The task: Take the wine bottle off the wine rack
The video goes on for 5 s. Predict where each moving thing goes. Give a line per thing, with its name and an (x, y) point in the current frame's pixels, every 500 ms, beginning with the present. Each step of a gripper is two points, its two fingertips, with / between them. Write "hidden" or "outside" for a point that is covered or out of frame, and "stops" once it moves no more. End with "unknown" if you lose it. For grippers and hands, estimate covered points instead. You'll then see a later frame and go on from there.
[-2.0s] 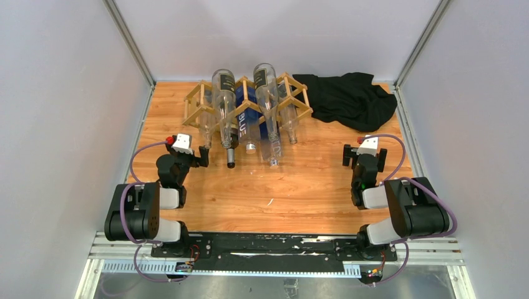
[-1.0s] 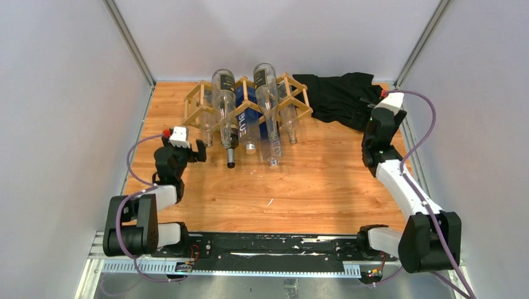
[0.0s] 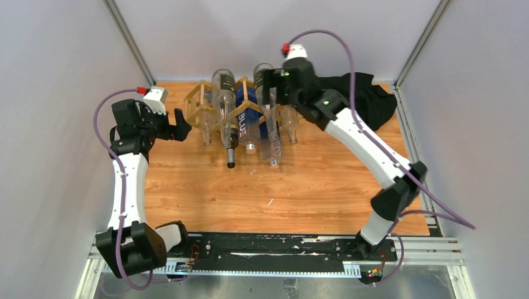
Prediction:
clear labelled wine bottle: (225, 103) (225, 103) (225, 103) (224, 103) (227, 101) (232, 98) (234, 102) (235, 107) (231, 124) (227, 142) (224, 154)
robot's left gripper: (168, 122)/(191, 126) (172, 126)/(193, 130) (173, 128)/(194, 132) (175, 129)/(196, 135) (177, 129)/(197, 136) (178, 116)/(197, 128) (185, 113)/(202, 131) (192, 111)/(206, 138) (196, 121)/(206, 149) (200, 131)/(207, 158) (204, 135)/(209, 161)
robot's right gripper: (263, 92)/(290, 89) (226, 122)/(250, 114) (217, 127)/(239, 120) (216, 130)/(234, 125) (221, 128)/(233, 126) (230, 122)/(241, 121) (238, 124)/(248, 124) (243, 136)/(252, 134) (239, 162)/(247, 157) (243, 172)/(250, 165) (241, 180)/(247, 172)

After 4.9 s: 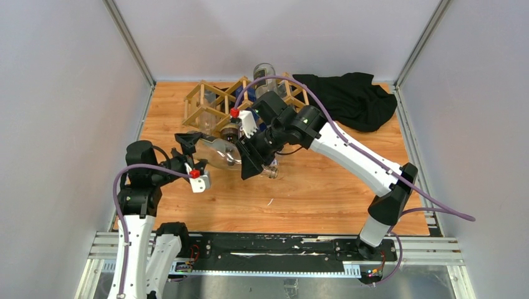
clear labelled wine bottle: (225, 153) (223, 156) (221, 154) (222, 146) (218, 130) (213, 119) (215, 120) (240, 132) (268, 142) (305, 143) (324, 138)
robot's left gripper: (203, 134)/(208, 160) (211, 137)/(213, 162) (209, 137)/(214, 159) (203, 129)/(214, 151) (201, 125)/(217, 147) (207, 128)/(223, 148) (211, 132)/(226, 151) (211, 128)/(227, 148) (203, 113)/(221, 130) (191, 109)/(212, 120) (190, 111)/(210, 122)
robot's right gripper: (242, 178)/(249, 170) (240, 182)/(246, 174) (239, 181)/(247, 169) (243, 146)/(258, 127) (256, 123)/(275, 106) (224, 118)/(239, 102) (209, 106)/(216, 97) (217, 112)/(223, 106) (264, 114)/(270, 108) (305, 121)/(314, 116) (325, 110)/(335, 108)

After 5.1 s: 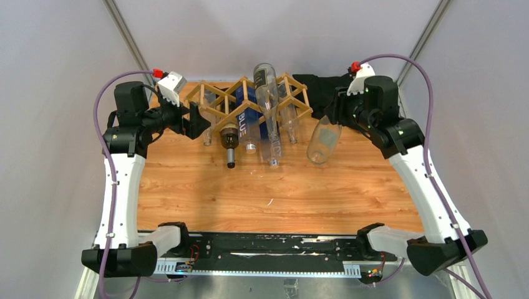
clear labelled wine bottle: (326, 136) (326, 123) (325, 112) (323, 105) stops
robot's left gripper: (190, 111)/(210, 122) (190, 111)/(211, 122) (190, 111)/(211, 123) (190, 112)/(210, 124) (191, 112)/(211, 125) (192, 113)/(211, 126) (190, 114)/(210, 129) (191, 118)/(209, 134) (190, 121)/(209, 137) (190, 122)/(208, 140) (193, 120)/(209, 142)
robot's right gripper: (327, 110)/(337, 108) (327, 102)/(337, 101) (325, 95)/(335, 95) (323, 83)/(332, 83) (316, 76)/(339, 76) (325, 62)/(351, 64) (276, 96)/(299, 94) (261, 114)/(282, 114) (258, 122)/(270, 123) stops

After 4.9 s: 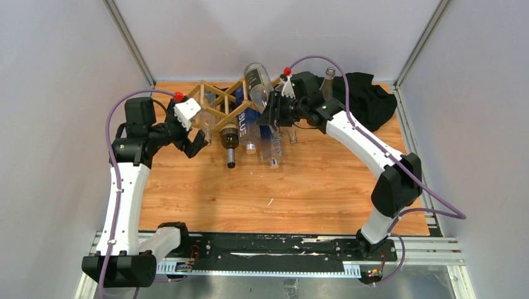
tall clear bottle with black label: (264, 99) (251, 108) (239, 119) (229, 134) (224, 145) (225, 150) (225, 137) (223, 122) (225, 122) (239, 128) (276, 132)
robot's left gripper: (192, 121)/(208, 141) (203, 117)/(214, 144) (203, 117)/(212, 145) (204, 116)/(211, 143) (211, 121)/(211, 146) (211, 127)/(212, 149) (207, 126)/(217, 150) (217, 131)/(230, 152) (223, 139)/(234, 160) (220, 136)/(232, 160) (213, 122)/(227, 145)
robot's right gripper: (257, 122)/(267, 124) (254, 130)/(263, 130) (242, 152)/(251, 150) (240, 164)/(248, 160) (236, 179)/(243, 173) (235, 173)/(246, 159) (262, 125)/(280, 105) (247, 123)/(263, 103) (219, 117)/(231, 101) (224, 114)/(230, 108) (283, 117)/(291, 113)

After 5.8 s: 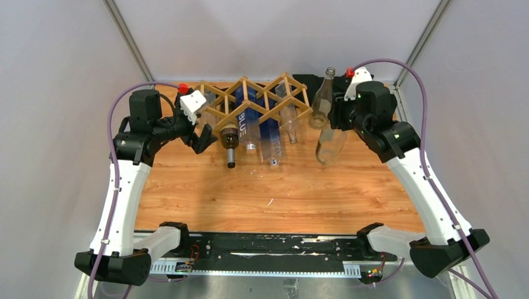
tall clear bottle with black label: (333, 138) (338, 129) (342, 120) (343, 112) stops
robot's left gripper: (201, 116)/(218, 137) (200, 115)/(217, 137) (199, 115)/(216, 137) (199, 115)/(216, 137) (197, 117)/(215, 139) (180, 117)/(200, 132) (158, 124)/(180, 135) (154, 129)/(176, 142) stops
robot's right gripper: (331, 114)/(343, 112) (345, 102)/(356, 103) (345, 99)/(356, 100) (347, 91)/(357, 93) (350, 76)/(374, 82) (319, 81)/(347, 85) (223, 117)/(248, 110) (196, 139)/(217, 133) (200, 137)/(218, 133) (199, 137)/(215, 134) (202, 134)/(214, 133)

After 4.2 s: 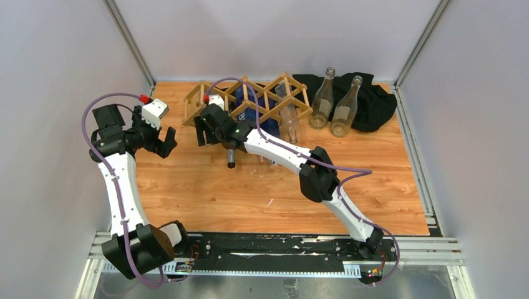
slim unlabelled clear bottle: (207, 118) (207, 118) (207, 118) (207, 121) (210, 128) (213, 136) (215, 168) (231, 211) (232, 217) (230, 227) (228, 228)
robot's left gripper: (156, 128)/(177, 142) (157, 129)/(178, 143) (158, 130)/(178, 146) (158, 131)/(178, 147) (161, 129)/(180, 147) (174, 132)/(189, 153) (185, 133)/(196, 157) (192, 145)/(202, 169) (199, 148)/(207, 172) (194, 142)/(203, 165) (180, 134)/(193, 157)
robot's right gripper: (200, 138)/(217, 134) (199, 136)/(215, 134) (202, 134)/(214, 133) (203, 140)/(214, 140) (211, 152)/(220, 152) (222, 157)/(230, 157) (227, 155)/(227, 155) (230, 158)/(233, 157) (242, 203)/(253, 183) (229, 234)/(236, 211) (225, 232)/(232, 208)

